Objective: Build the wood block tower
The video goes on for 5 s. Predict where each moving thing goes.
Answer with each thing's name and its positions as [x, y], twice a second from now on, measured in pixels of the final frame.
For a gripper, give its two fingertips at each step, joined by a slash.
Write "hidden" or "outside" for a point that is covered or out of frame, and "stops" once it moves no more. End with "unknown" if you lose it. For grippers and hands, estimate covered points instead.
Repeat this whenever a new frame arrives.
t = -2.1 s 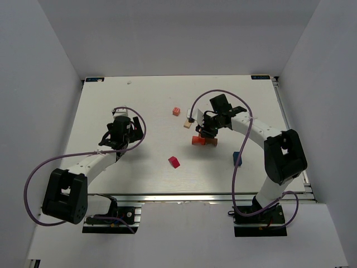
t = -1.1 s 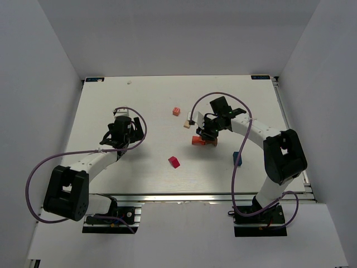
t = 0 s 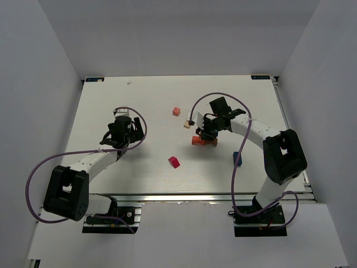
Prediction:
left gripper: [123, 118]/[137, 117] [123, 118]/[137, 117] [123, 118]/[137, 117] [124, 118]/[137, 117] [124, 118]/[138, 117] [124, 118]/[138, 117] [124, 118]/[138, 117] [124, 118]/[138, 117] [124, 117]/[138, 116] [124, 114]/[138, 113] [122, 111]/[136, 109]
right gripper: [201, 133]/[202, 140] [201, 134]/[202, 141] [201, 134]/[202, 141] [201, 134]/[202, 141] [201, 134]/[202, 141] [201, 134]/[202, 141] [200, 134]/[201, 141] [200, 134]/[201, 141] [197, 132]/[200, 142] [190, 122]/[197, 133] [183, 104]/[192, 117]

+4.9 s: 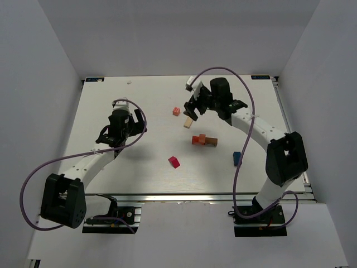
orange cube with window print: [176, 111] [176, 111] [176, 111] hidden [173, 113] [173, 119] [170, 115] [169, 118] [169, 120] [170, 121] [171, 130]
left gripper: [123, 112]/[137, 109] [119, 111]/[133, 107] [115, 112]/[128, 108] [115, 112]/[128, 108] [114, 112]/[127, 107] [125, 113]/[136, 107] [157, 118]/[166, 120] [166, 120]/[170, 122] [167, 120]/[170, 122] [167, 121]/[170, 124] [169, 129]/[170, 133]
right gripper: [185, 106]/[196, 120] [174, 96]/[181, 107] [173, 117]/[181, 113] [173, 115]/[179, 116] [172, 112]/[177, 117] [172, 115]/[175, 123] [172, 112]/[171, 119] [171, 115]/[171, 122] [171, 116]/[170, 124] [173, 116]/[171, 129] [183, 110]/[183, 127]

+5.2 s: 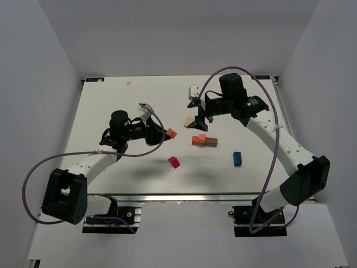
orange cube with window print: [171, 133] [173, 140] [171, 137] [168, 129] [168, 123] [170, 123] [169, 123] [168, 123] [168, 123] [179, 118] hidden
left gripper: [169, 132]/[170, 137] [171, 138]/[171, 144] [169, 135]/[170, 142] [165, 127]/[168, 135] [166, 122]/[169, 129] [167, 122]/[170, 129] [167, 122]/[169, 129] [166, 122]/[168, 130] [165, 121]/[168, 131] [154, 112]/[163, 126] [140, 110]/[154, 120]
right gripper: [187, 107]/[188, 127] [180, 121]/[181, 137] [179, 122]/[179, 137] [182, 116]/[180, 130] [180, 115]/[179, 127] [177, 118]/[177, 128] [174, 118]/[174, 127] [172, 119]/[171, 126] [171, 119]/[170, 127] [182, 114]/[180, 121] [194, 124]/[192, 131]

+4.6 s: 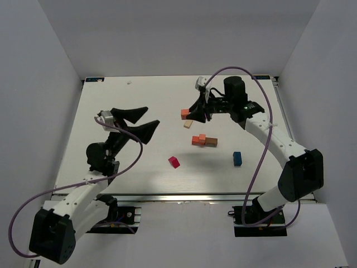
orange cube with window print: [186, 114] hidden hidden hidden hidden hidden [204, 161] [204, 161] [208, 150] [211, 137] [210, 137]
left gripper: [148, 108]/[160, 121] [137, 112]/[152, 119] [126, 116]/[143, 118] [122, 117]/[141, 118] [122, 117]/[141, 118] [123, 118]/[142, 119] [123, 118]/[142, 119] [124, 118]/[143, 120] [124, 118]/[143, 120] [126, 118]/[144, 119] [127, 118]/[146, 119]
right gripper: [189, 110]/[186, 117] [196, 130]/[195, 137] [202, 149]/[203, 156] [202, 158]/[203, 164] [202, 158]/[203, 165] [203, 158]/[204, 164] [204, 157]/[204, 164] [204, 157]/[204, 163] [207, 146]/[208, 152] [210, 134]/[211, 140] [209, 132]/[211, 138]

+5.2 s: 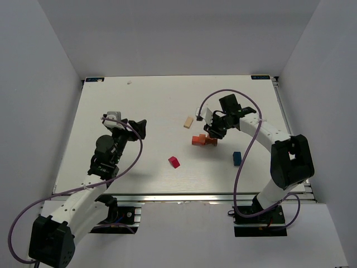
right gripper: [209, 132]/[210, 138] [208, 133]/[209, 139] [208, 134]/[209, 140] [207, 135]/[209, 141] [207, 135]/[208, 141] [206, 135]/[208, 141] [206, 136]/[208, 142] [206, 136]/[208, 142] [206, 135]/[208, 142] [205, 135]/[207, 143] [200, 128]/[207, 138]

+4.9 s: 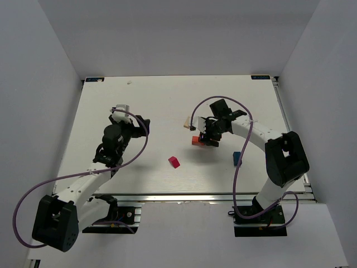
flat natural wood block: [189, 122] [189, 122] [189, 122] [189, 122] [189, 122] [188, 122] hidden hidden [194, 97] [202, 118] [205, 129]
left gripper: [132, 118]/[150, 119] [135, 112]/[153, 113] [131, 106]/[147, 106] [127, 101]/[141, 100] [125, 104]/[139, 102] [124, 106]/[138, 104] [124, 106]/[138, 104] [122, 106]/[136, 104] stops
right gripper: [203, 133]/[206, 145] [194, 114]/[210, 124] [194, 111]/[208, 116] [193, 111]/[204, 112] [183, 118]/[196, 118] [180, 123]/[191, 123] [181, 124]/[189, 123] [184, 108]/[193, 113] [195, 98]/[205, 107] [203, 116]/[207, 124] [206, 126]/[207, 133]

